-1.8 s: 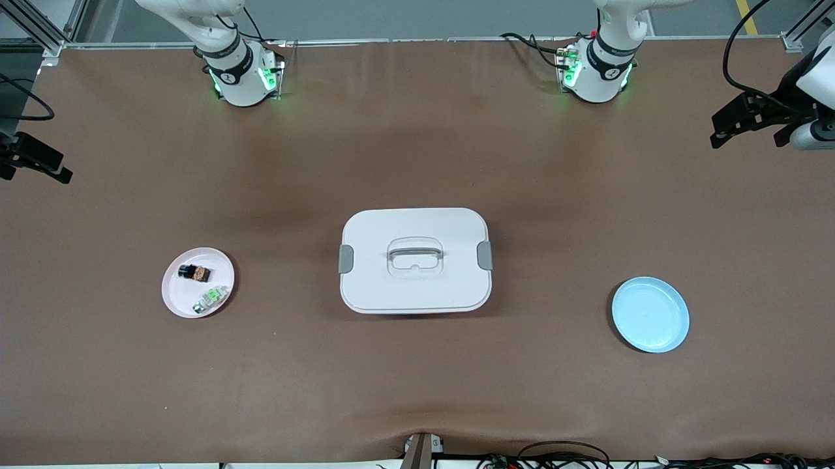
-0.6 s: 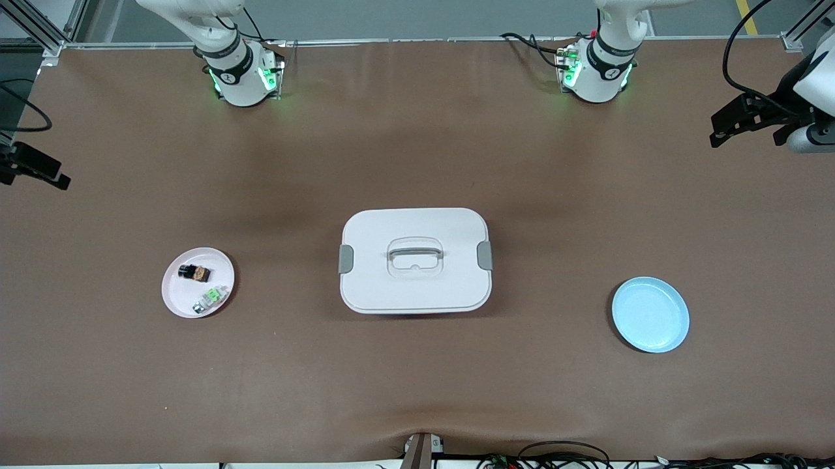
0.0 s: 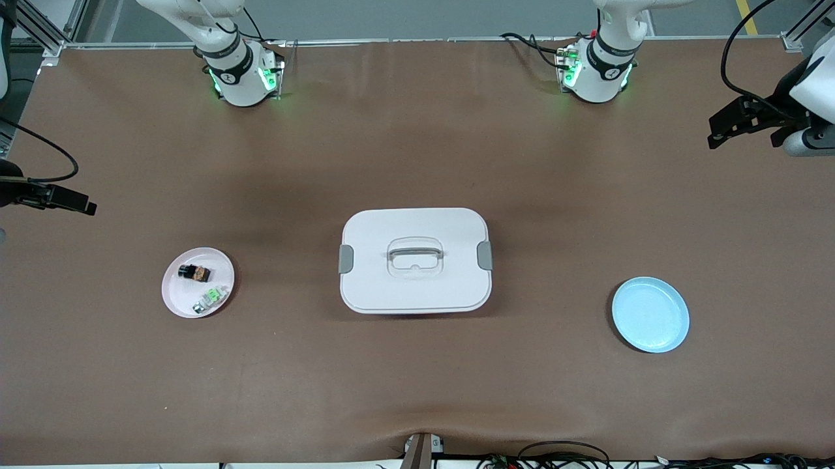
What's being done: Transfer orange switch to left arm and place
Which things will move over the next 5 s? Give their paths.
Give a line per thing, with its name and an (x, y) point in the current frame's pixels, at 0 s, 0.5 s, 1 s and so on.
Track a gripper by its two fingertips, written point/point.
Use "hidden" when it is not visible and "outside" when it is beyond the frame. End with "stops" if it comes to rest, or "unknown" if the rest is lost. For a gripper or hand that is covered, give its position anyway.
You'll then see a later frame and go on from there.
robot's right gripper: (40, 200)/(87, 206) (56, 212)/(101, 218) (85, 238)/(125, 245) (124, 254)/(160, 262) (144, 259)/(177, 266) (162, 263)/(194, 270) (168, 262)/(198, 270) (173, 261)/(203, 269) (176, 262)/(206, 269) (172, 267)/(202, 275) (178, 269)/(203, 275)

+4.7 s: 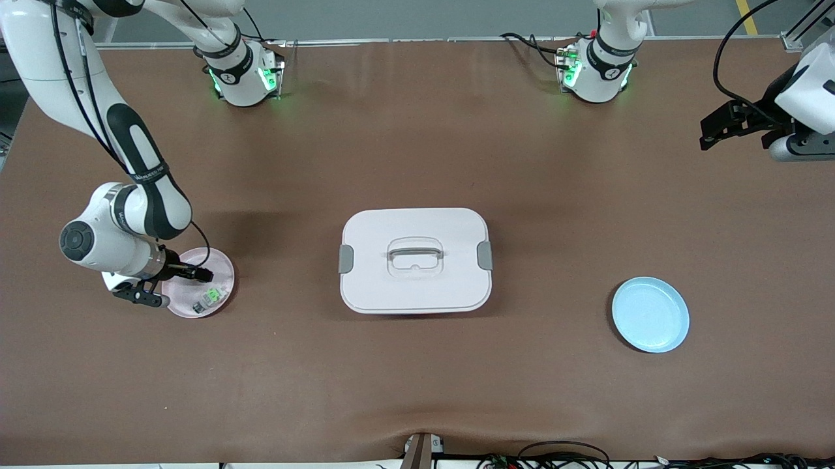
orange and black switch: (194, 272) (198, 270) (202, 268) (234, 260) (291, 246) (347, 233) (410, 223) (468, 215) (498, 208) (513, 201) (519, 197)
robot's left gripper: (704, 146)/(760, 145) (704, 146)/(760, 145) (704, 146)/(760, 145) (704, 145)/(760, 145) (699, 144)/(755, 145) (683, 139)/(735, 144) (656, 133)/(705, 142) (613, 134)/(654, 143) (565, 156)/(601, 160) (535, 182)/(572, 192) (521, 179)/(556, 198)
robot's right gripper: (173, 268)/(203, 275) (180, 270)/(202, 275) (184, 261)/(205, 270) (214, 243)/(231, 261) (282, 226)/(294, 252) (343, 207)/(352, 239) (418, 204)/(422, 240) (472, 190)/(473, 227) (509, 187)/(507, 224) (519, 176)/(518, 213) (527, 172)/(525, 209)

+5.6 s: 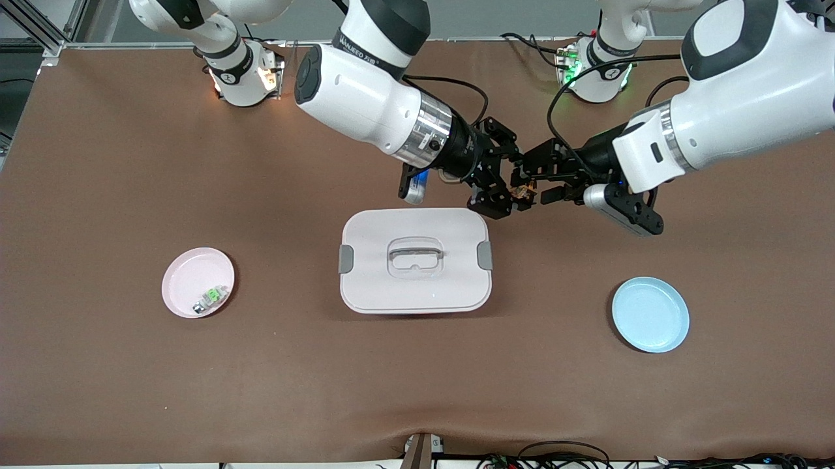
orange and black switch: (521, 193) (521, 193) (524, 194) (529, 196) (551, 211) (573, 231) (588, 245) hidden hidden hidden (677, 284)
robot's left gripper: (514, 179)/(543, 197) (510, 179)/(528, 190) (512, 181)/(526, 190) (516, 184)/(530, 193) (541, 197)/(555, 205) (562, 222)/(578, 228) (589, 241)/(605, 248) (622, 254)/(637, 262) (643, 267)/(657, 276) (666, 271)/(679, 282) (674, 272)/(684, 284)
robot's right gripper: (531, 168)/(529, 206) (533, 168)/(530, 206) (534, 167)/(531, 207) (534, 163)/(528, 214) (523, 175)/(510, 232) (482, 191)/(471, 249) (392, 189)/(405, 236) (272, 181)/(304, 205) (207, 187)/(251, 192) (139, 199)/(189, 187) (96, 214)/(148, 186)

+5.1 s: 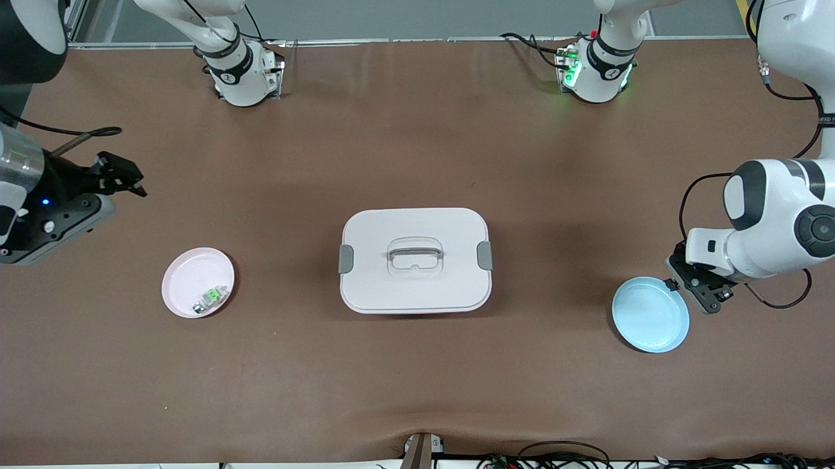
orange and black switch: (677, 284) (668, 291) (664, 294) (662, 296) (661, 301) (658, 306) (655, 309) stops
robot's left gripper: (673, 273)/(683, 285) (667, 283)/(673, 296) (664, 288)/(668, 302) (663, 288)/(666, 301) (662, 292)/(664, 305) (656, 305)/(657, 318) (654, 307)/(655, 320) (651, 309)/(652, 322) (645, 303)/(648, 325) (651, 299)/(657, 334) (672, 290)/(684, 328)
robot's right gripper: (85, 221)/(137, 188) (18, 240)/(70, 200) outside/(66, 199) (16, 215)/(77, 208) (30, 201)/(87, 199) (38, 194)/(94, 194) (38, 183)/(94, 185) (42, 164)/(95, 171) stops

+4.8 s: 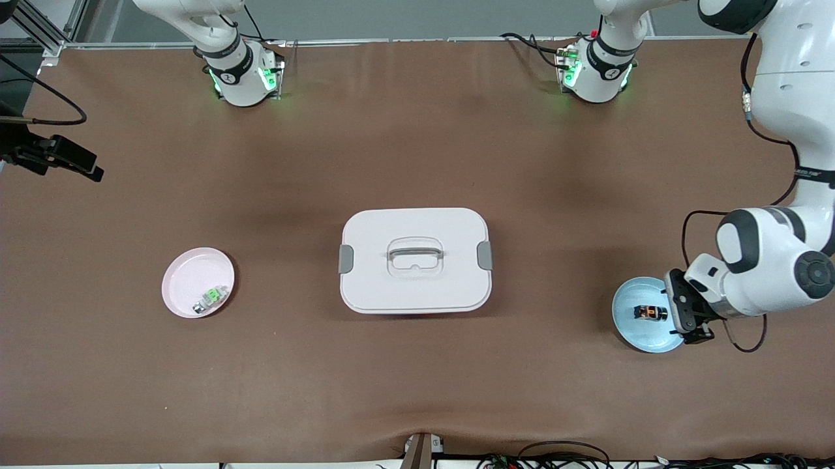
robot's left gripper: (662, 295)/(671, 332) (679, 286)/(695, 325) (690, 273)/(716, 310) (706, 254)/(741, 286) (695, 236)/(738, 259) (685, 226)/(733, 232) (669, 225)/(717, 221) (689, 222)/(739, 216) (695, 188)/(751, 181) (706, 158)/(764, 155) (702, 146)/(760, 148)

